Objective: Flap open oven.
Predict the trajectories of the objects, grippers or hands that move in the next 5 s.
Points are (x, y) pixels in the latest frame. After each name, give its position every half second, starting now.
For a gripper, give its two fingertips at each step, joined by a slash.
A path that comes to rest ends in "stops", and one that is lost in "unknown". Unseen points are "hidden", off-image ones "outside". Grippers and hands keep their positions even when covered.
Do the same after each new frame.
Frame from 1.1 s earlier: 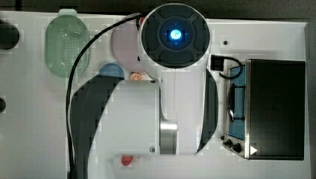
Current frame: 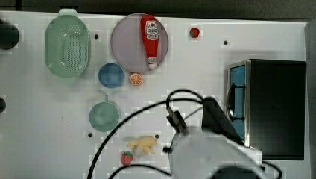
blue oven door with black handle: (237, 103) (237, 103) (237, 103) (237, 103) (237, 103) (236, 103) (232, 103) (221, 102) (212, 101) stops
robot gripper: (190, 141)/(202, 151) (217, 125)/(226, 137) (239, 113)/(245, 122) (243, 106)/(247, 113) (233, 104)/(236, 109) (230, 103)/(233, 107) (226, 102)/(228, 105) (215, 99)/(216, 103) (200, 102)/(200, 105) (191, 101)/(190, 106) (177, 91)/(187, 92)

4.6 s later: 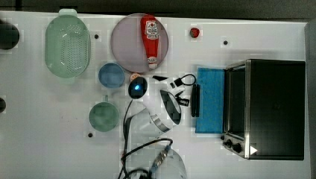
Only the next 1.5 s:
robot gripper: (189, 100)/(188, 106) (173, 87)/(187, 87) (192, 95)/(206, 106) (192, 91)/(206, 103)

